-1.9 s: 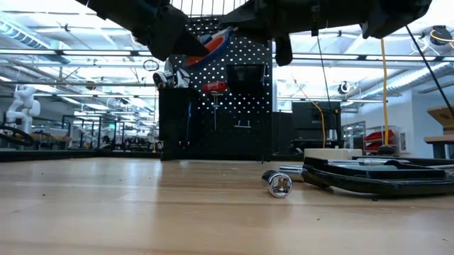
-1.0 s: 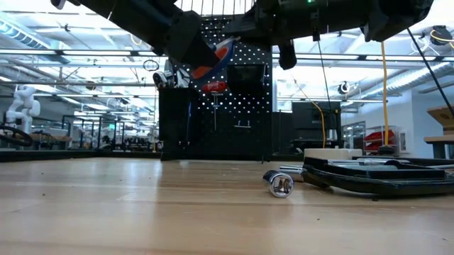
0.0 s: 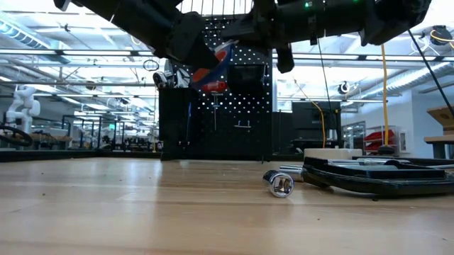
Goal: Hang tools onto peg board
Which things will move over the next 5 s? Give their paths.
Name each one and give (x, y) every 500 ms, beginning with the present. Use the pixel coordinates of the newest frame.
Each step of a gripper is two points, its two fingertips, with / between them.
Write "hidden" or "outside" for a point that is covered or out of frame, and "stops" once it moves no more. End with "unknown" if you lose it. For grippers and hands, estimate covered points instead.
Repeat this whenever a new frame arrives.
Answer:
red and blue scissors: (218, 57) (218, 58) (218, 59) (219, 60) (217, 65) (225, 65) (218, 81) (165, 159) (169, 164) stops
robot's left gripper: (211, 67)/(223, 71) (212, 68)/(219, 72) (214, 72)/(224, 74) (213, 76)/(223, 78) (212, 78)/(222, 81) (211, 77)/(220, 81) (212, 68)/(217, 72) (207, 73)/(207, 74) (152, 141)/(151, 142) (155, 139)/(150, 145) (149, 146)/(143, 150)
robot's right gripper: (223, 24)/(223, 26) (224, 28)/(224, 30) (224, 26)/(224, 27) (224, 28)/(225, 29) (221, 19)/(225, 28) (220, 6)/(228, 22) outside/(244, 4) outside (264, 1)/(268, 16) (264, 6)/(268, 20) (264, 8)/(268, 21)

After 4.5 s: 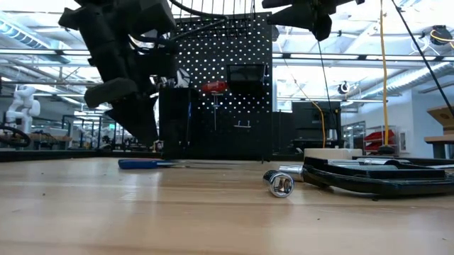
red and blue scissors: (169, 164) (168, 164) (168, 164) (169, 158) (172, 143) (194, 104) (223, 58) (231, 60) (233, 60) (232, 49) (234, 27)
robot's left gripper: (155, 139)/(150, 145) (149, 146)/(143, 150) (140, 162)/(134, 167) (139, 179)/(133, 184) (142, 169)/(139, 171) (160, 103)/(154, 108) (192, 55)/(187, 63) (201, 61)/(197, 68) (204, 58)/(200, 65) (192, 50)/(184, 67) (155, 22)/(149, 9)
robot's right gripper: (264, 6)/(268, 20) (264, 8)/(268, 21) (264, 8)/(268, 21) (264, 8)/(268, 21) (264, 8)/(268, 21) (282, 12)/(284, 31) (251, 14)/(251, 42) (236, 35)/(237, 60) (238, 57)/(238, 60) (253, 88)/(253, 90) (250, 26)/(250, 28)

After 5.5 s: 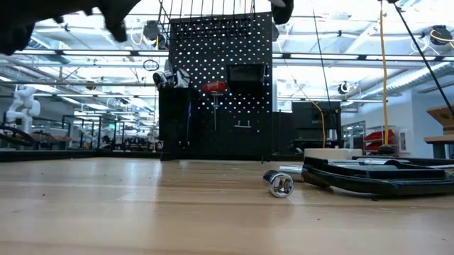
red and blue scissors: hidden hidden (238, 0) (234, 0) (219, 0) (177, 23) (175, 37) (175, 44) (176, 63) (176, 69) (177, 72)
robot's left gripper: outside outside outside outside outside (181, 23)/(182, 22) (180, 30)/(181, 29) (182, 38)/(183, 38) (186, 62)/(187, 61) stops

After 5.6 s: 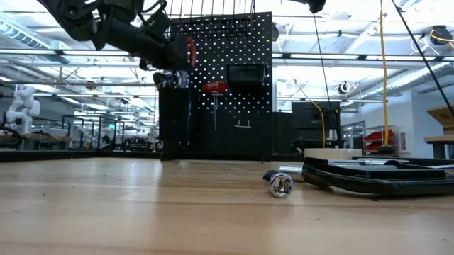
red and blue scissors: (178, 75) (178, 87) (178, 98) stops
robot's left gripper: (191, 68)/(191, 67) (187, 70)/(194, 68) (176, 53)/(185, 52) (169, 36)/(175, 31) (184, 49)/(183, 40) (212, 78)/(210, 72) (215, 82)/(215, 76) (214, 85)/(214, 80) (214, 88)/(213, 84) (212, 92)/(212, 88) (212, 93)/(212, 88)
robot's right gripper: outside outside outside outside (285, 2)/(285, 15) (341, 79)/(342, 87) (333, 108)/(336, 110) (311, 108)/(315, 106) (332, 109)/(330, 120) (371, 107)/(351, 117) (373, 166)/(348, 162)

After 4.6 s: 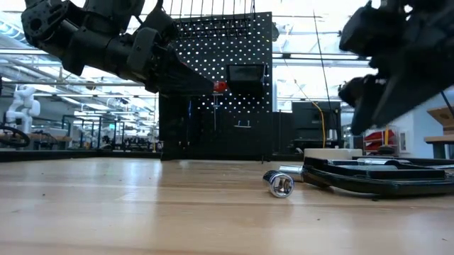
black socket set case: (383, 177) (383, 177) (356, 136) (330, 96) hidden hidden hidden hidden hidden (228, 0) (223, 4)
chrome socket: (295, 174) (295, 174) (276, 172) (257, 171) (251, 171) stops
robot's left gripper: (212, 91)/(212, 87) (212, 93)/(212, 88) (212, 93)/(212, 89) (212, 93)/(212, 89) (212, 93)/(212, 89) (211, 95)/(212, 91) (210, 98)/(211, 93) (210, 97)/(212, 93) (208, 100)/(211, 96) (205, 105)/(207, 101) (205, 107)/(207, 102)
robot's right gripper: (373, 124)/(354, 132) (374, 179)/(349, 171) (367, 186)/(363, 184) (336, 113)/(333, 112) (304, 29)/(303, 28) outside outside outside outside outside outside

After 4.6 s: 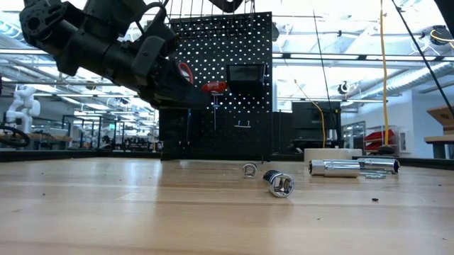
black socket set case: (228, 0) (222, 6) (217, 12) (217, 21) (218, 23) (218, 23) (218, 23) (218, 23) (219, 25) stops
robot's left gripper: (205, 106)/(207, 101) (204, 107)/(207, 102) (203, 108)/(205, 103) (203, 108)/(205, 103) (203, 108)/(205, 103) (199, 114)/(200, 110) (199, 112)/(201, 108) (197, 113)/(201, 110) (197, 113)/(201, 110) (198, 113)/(201, 109) (195, 118)/(198, 115)
robot's right gripper: outside (222, 0)/outside (220, 1)/outside outside outside outside (279, 31)/(281, 34) (268, 57)/(268, 57) (269, 65)/(269, 65) (275, 67)/(275, 67) (285, 53)/(285, 53)

